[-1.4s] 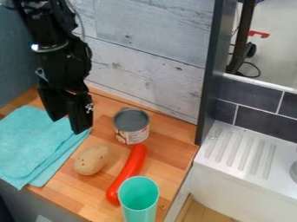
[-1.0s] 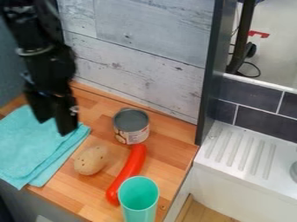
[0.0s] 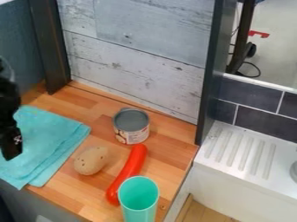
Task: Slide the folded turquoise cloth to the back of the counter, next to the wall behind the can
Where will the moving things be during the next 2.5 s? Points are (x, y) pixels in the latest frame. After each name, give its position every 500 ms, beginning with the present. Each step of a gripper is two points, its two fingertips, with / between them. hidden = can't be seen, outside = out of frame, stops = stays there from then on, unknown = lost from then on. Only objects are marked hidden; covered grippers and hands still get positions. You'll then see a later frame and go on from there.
folded turquoise cloth: (33, 145) (36, 137) (49, 123) (71, 108) (74, 108) (73, 108)
black robot gripper: (0, 146)/(9, 159) (5, 141)/(19, 153) (22, 128)/(37, 138) (47, 112)/(61, 120) (51, 112)/(65, 120) (41, 96)/(57, 104)

